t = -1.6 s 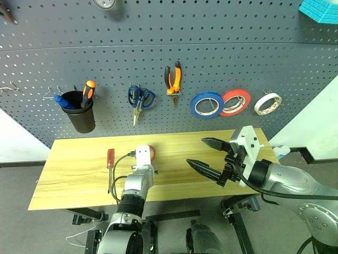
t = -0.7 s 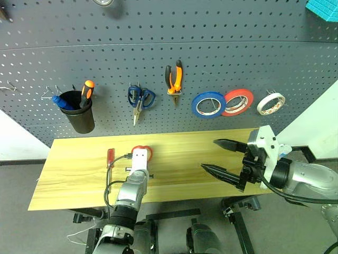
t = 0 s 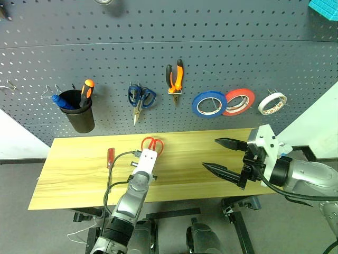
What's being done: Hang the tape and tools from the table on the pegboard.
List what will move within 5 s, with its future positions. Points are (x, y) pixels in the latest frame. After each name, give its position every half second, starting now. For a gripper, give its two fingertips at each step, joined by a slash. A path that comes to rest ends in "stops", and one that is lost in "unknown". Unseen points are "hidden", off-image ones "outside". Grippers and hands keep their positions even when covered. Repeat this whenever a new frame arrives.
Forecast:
red-handled scissors: (149, 153) (150, 141) (150, 129) (147, 118) (142, 112) (144, 111) (145, 110) (143, 109) stops
left gripper: (146, 159)/(150, 160) (144, 147)/(150, 149) (142, 135)/(150, 139) (138, 125)/(147, 129) (133, 119)/(143, 122) (135, 117)/(144, 120) (136, 116)/(146, 119) (135, 115)/(144, 118) (133, 115)/(143, 118) (128, 124)/(144, 130) (103, 142)/(126, 143)
right gripper: (214, 140)/(202, 163) (215, 137)/(203, 160) (216, 134)/(203, 157) (216, 133)/(204, 155) (215, 133)/(203, 155) (215, 133)/(202, 155) (217, 133)/(204, 155) (227, 129)/(214, 153) (234, 127)/(220, 151) stops

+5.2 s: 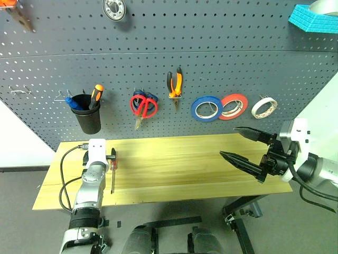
red-handled scissors: (143, 110) (142, 108) (141, 105) (139, 103) (135, 103) (134, 103) (135, 103) (137, 103) (140, 105) (142, 110) (143, 112)
red-handled screwdriver: (114, 170) (113, 168) (112, 166) (111, 164) (109, 165) (109, 167) (116, 170) (130, 170) (146, 154) (160, 138) (151, 98)
left gripper: (88, 150)/(113, 148) (91, 153)/(115, 152) (94, 156)/(117, 156) (97, 158)/(119, 158) (99, 159)/(117, 159) (105, 161)/(113, 161) (114, 163)/(120, 164) (129, 164)/(135, 166) (146, 150)/(152, 152) (162, 130)/(170, 134) (153, 87)/(162, 93)
right gripper: (233, 128)/(219, 152) (233, 136)/(220, 160) (233, 144)/(220, 168) (236, 150)/(223, 174) (237, 152)/(224, 176) (236, 152)/(223, 176) (233, 150)/(220, 173) (231, 142)/(217, 164) (229, 137)/(214, 158) (227, 131)/(213, 153) (232, 112)/(218, 137)

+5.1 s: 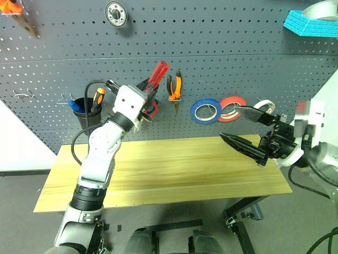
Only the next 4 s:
red-handled screwdriver: (148, 89) (111, 69) (101, 66) (98, 74) (86, 79) (80, 110) stops
left gripper: (151, 77)/(160, 84) (112, 53)/(124, 60) (99, 51)/(111, 57) (95, 63)/(105, 66) (80, 71)/(91, 72) (42, 69)/(73, 70) (72, 77)/(101, 84) (112, 87)/(134, 102) (143, 102)/(160, 122)
right gripper: (233, 107)/(219, 133) (234, 105)/(221, 131) (237, 107)/(224, 132) (242, 110)/(229, 135) (243, 112)/(230, 137) (241, 113)/(228, 138) (241, 113)/(227, 137) (240, 113)/(226, 137) (243, 119)/(229, 140)

